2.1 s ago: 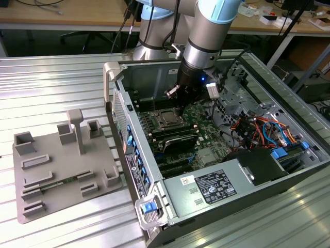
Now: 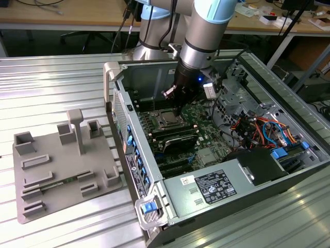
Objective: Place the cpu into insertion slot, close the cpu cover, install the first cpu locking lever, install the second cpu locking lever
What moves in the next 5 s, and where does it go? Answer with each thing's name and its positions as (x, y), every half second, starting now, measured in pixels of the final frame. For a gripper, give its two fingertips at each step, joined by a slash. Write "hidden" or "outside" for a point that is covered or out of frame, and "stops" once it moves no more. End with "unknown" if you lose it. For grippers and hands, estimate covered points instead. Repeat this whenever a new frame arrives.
gripper: (177, 112)/(177, 112) (176, 112)/(176, 112) (175, 112)/(175, 112) (175, 112)/(175, 112) (174, 113)/(174, 113) (173, 113)/(173, 113) (172, 113)/(172, 113) (171, 113)/(171, 113) stops

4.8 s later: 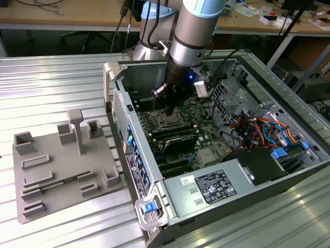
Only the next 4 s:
gripper: (169, 112)/(169, 112) (169, 110)/(169, 110) (170, 109)/(170, 109) (170, 107)/(170, 107) (167, 108)/(167, 108) (164, 108)/(164, 108) stops

